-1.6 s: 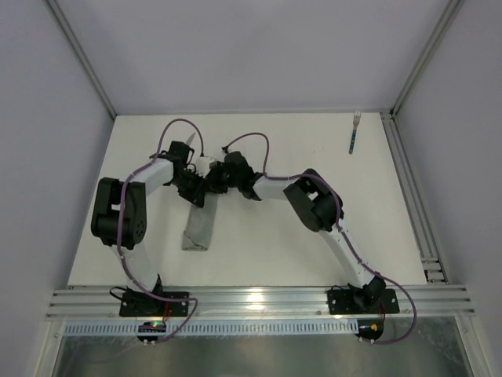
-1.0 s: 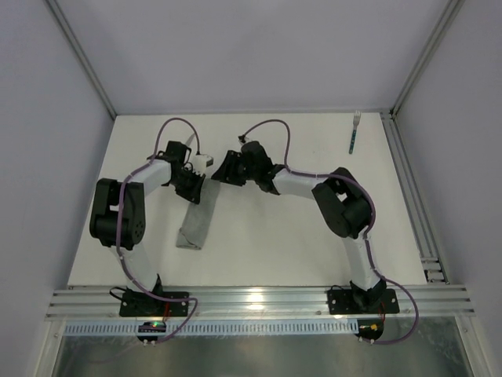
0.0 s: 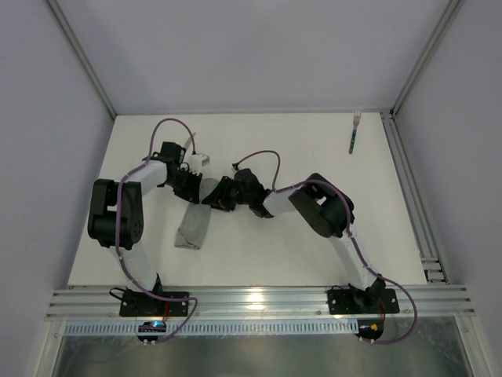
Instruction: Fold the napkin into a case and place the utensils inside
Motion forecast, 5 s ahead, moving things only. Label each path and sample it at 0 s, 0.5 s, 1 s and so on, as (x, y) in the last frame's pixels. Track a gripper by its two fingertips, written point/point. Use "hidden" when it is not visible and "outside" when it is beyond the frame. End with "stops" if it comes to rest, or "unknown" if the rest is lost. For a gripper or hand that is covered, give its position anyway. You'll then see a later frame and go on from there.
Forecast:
grey cloth napkin: (197, 214) (214, 211) (231, 208) (262, 212) (300, 211) (332, 209) (294, 213) (286, 215) (284, 216) stops
robot's left gripper: (198, 202)/(198, 202) (195, 201)/(198, 202) (176, 187)/(183, 189) (173, 189)/(180, 191) (168, 187)/(175, 190) (164, 185)/(171, 188) (160, 185)/(167, 187) (158, 183)/(166, 186) (197, 165)/(204, 169) (263, 189)/(265, 191) (258, 194)/(261, 196)
robot's right gripper: (203, 203)/(207, 206) (204, 204)/(204, 204) (221, 197)/(221, 197) (263, 199)/(263, 199) (303, 197)/(303, 197) (331, 189)/(331, 189) (283, 207)/(283, 207) (246, 229)/(256, 208) (254, 216)/(277, 201) (295, 230)/(295, 230) (295, 235)/(295, 235)

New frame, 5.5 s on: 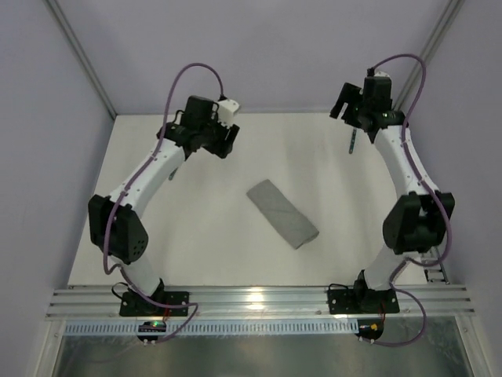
fork with teal handle: (355, 132) (355, 132) (355, 132) (345, 129) (314, 127) (267, 165) (265, 184) (268, 185) (269, 188) (272, 193) (275, 198)
robot's left gripper: (220, 143)/(232, 151) (176, 164)/(192, 172) (166, 164)/(183, 170) (163, 163)/(179, 169) (194, 167)/(204, 172) (229, 176)/(239, 178) (239, 187)/(250, 188) (245, 188)/(255, 189) (243, 190)/(254, 192) (245, 197)/(256, 201) (249, 200)/(249, 200)
robot's right gripper: (332, 113)/(354, 121) (350, 135)/(367, 142) (351, 134)/(364, 138) (353, 138)/(353, 138) (315, 123)/(315, 123) (269, 177)/(269, 177) (267, 189)/(267, 188) (273, 193)/(273, 193) (274, 195)/(274, 195) (274, 198)/(274, 198) (278, 205)/(278, 204)

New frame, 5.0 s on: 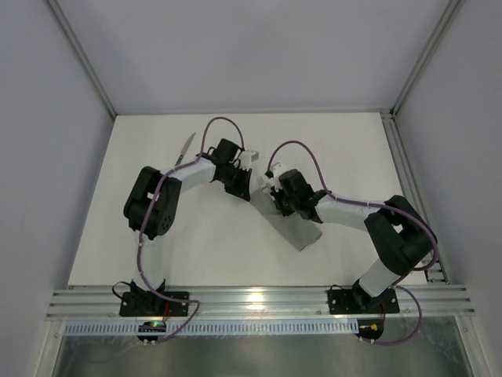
knife with teal handle: (182, 156) (182, 156) (182, 156) (182, 156) (182, 156) (182, 156) (191, 151) (210, 139) (221, 135) (223, 137) (232, 148)
robot's left gripper: (249, 200)/(249, 200) (249, 197)/(249, 197) (249, 197)/(249, 197) (236, 180)/(244, 184) (161, 151)/(179, 155) (174, 165)/(184, 169) (186, 172)/(186, 172) (206, 150)/(206, 150) (215, 152)/(215, 152) (218, 155)/(218, 155) (200, 155)/(212, 157)
robot's right gripper: (279, 206)/(279, 205) (289, 210)/(289, 210) (287, 214)/(293, 210) (273, 190)/(284, 181) (267, 176)/(279, 169) (270, 182)/(282, 175) (265, 179)/(277, 172) (236, 163)/(250, 151) (217, 153)/(225, 147) (216, 147)/(217, 146) (229, 146)/(230, 146)

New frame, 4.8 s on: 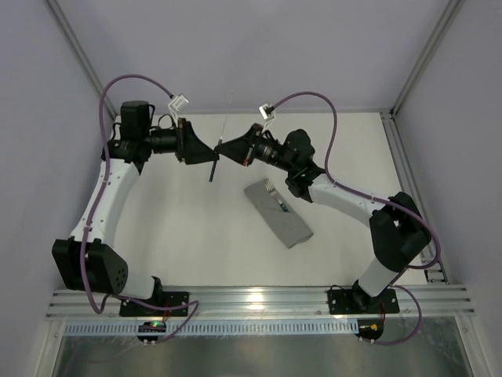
knife with teal handle: (220, 137) (246, 161) (255, 172) (257, 178) (257, 180) (258, 184) (265, 197) (269, 205) stops
robot's left gripper: (215, 153)/(219, 157) (202, 174)/(211, 175) (231, 189)/(241, 190) (239, 187)/(249, 188) (246, 193)/(250, 194) stops
robot's right gripper: (216, 148)/(216, 148) (248, 164)/(249, 164) (258, 178)/(258, 178) (259, 186)/(260, 186) (259, 187)/(259, 187) (261, 192)/(261, 191) (271, 212)/(271, 212) (275, 216)/(276, 215) (274, 218)/(281, 214) (252, 193)/(258, 189) (256, 194)/(260, 192)

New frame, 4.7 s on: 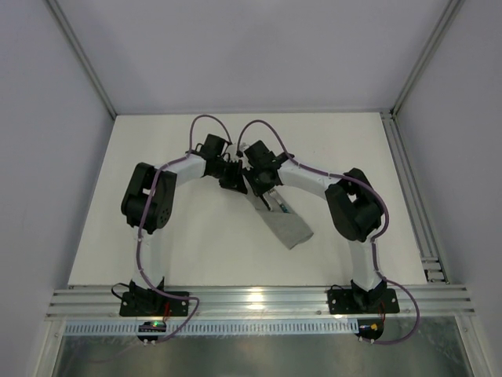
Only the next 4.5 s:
robot's left gripper: (247, 193)/(247, 193) (247, 192)/(247, 192) (247, 192)/(247, 192) (247, 191)/(247, 191) (248, 191)/(248, 191) (247, 191)/(247, 191) (247, 191)/(247, 191) (247, 191)/(247, 191) (244, 190)/(247, 191) (205, 154)/(226, 163)
robot's right gripper: (255, 194)/(259, 191) (257, 195)/(259, 193) (261, 198)/(262, 198) (259, 204)/(265, 200) (260, 196)/(262, 195) (263, 193)/(263, 193) (261, 198)/(261, 198) (260, 197)/(262, 197) (267, 180)/(276, 177) (337, 155)/(354, 161)

